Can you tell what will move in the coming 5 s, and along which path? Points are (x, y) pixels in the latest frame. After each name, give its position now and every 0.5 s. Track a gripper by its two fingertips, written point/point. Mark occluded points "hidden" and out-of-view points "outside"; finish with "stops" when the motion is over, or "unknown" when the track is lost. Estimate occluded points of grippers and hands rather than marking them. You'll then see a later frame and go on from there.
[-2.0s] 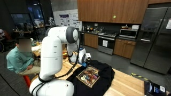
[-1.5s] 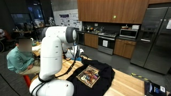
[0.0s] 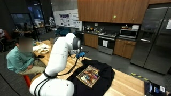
gripper: (83, 59)/(80, 60) (81, 58)/(79, 59) (83, 57)/(79, 60) (84, 58)/(80, 61) (84, 61)/(82, 62) (83, 61)/(83, 61) (82, 59)/(82, 59) (82, 58)/(82, 58) (83, 58)/(83, 58) (87, 61)/(87, 61) (90, 62)/(90, 62)

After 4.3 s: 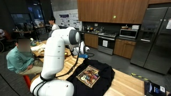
gripper: (86, 60)/(86, 60) (89, 62)/(89, 62) (91, 64)/(89, 63) (88, 62)/(84, 62) (87, 61)/(81, 61) (88, 61)/(82, 61) (95, 61)/(90, 60) (101, 62)/(97, 61) (100, 63)/(96, 61) (100, 63)/(96, 61) (105, 64)/(101, 61)

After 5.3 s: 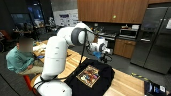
gripper: (105, 65)/(101, 61) (107, 65)/(104, 62) (108, 65)/(104, 62) (113, 66)/(107, 63) (115, 67)/(109, 64) (117, 70)/(110, 67) (117, 70)/(110, 68) (118, 70)/(111, 68) (118, 70)/(111, 68) (114, 69)/(108, 67) (111, 68)/(105, 67)

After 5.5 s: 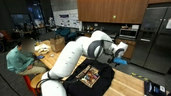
black sweatshirt with graphic print: (92, 78) (92, 78) (92, 78) (92, 78) (92, 78) (91, 78) (91, 78) (90, 78) (89, 79) (87, 79) (86, 78)
gripper: (115, 67)/(108, 65) (116, 69)/(110, 68) (117, 71)/(110, 69) (115, 71)/(109, 70) (114, 72)/(109, 70) (112, 72)/(111, 72) (112, 70)/(111, 70) (110, 68)/(109, 68) (105, 67)/(104, 67) (100, 65)/(100, 65) (97, 63)/(96, 63)

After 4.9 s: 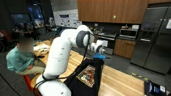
black sweatshirt with graphic print: (86, 78) (86, 78) (84, 77) (84, 77) stops
gripper: (97, 63)/(97, 63) (96, 63)/(95, 63) (93, 62)/(93, 62) (90, 60)/(90, 60) (90, 59)/(90, 59) (89, 60)/(89, 60) (88, 62)/(88, 62) (88, 63)/(88, 62) (89, 63)/(86, 62) (90, 60)/(85, 58) (96, 65)/(90, 64)

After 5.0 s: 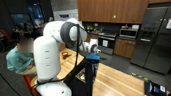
gripper: (96, 65)/(90, 64) (101, 75)/(93, 74) (100, 77)/(92, 77) (96, 79)/(87, 79) (92, 80)/(83, 81) (92, 81)/(84, 82) (92, 79)/(85, 81) (92, 81)/(85, 82) (93, 82)/(85, 84) (92, 84)/(85, 86) (90, 86)/(87, 87)

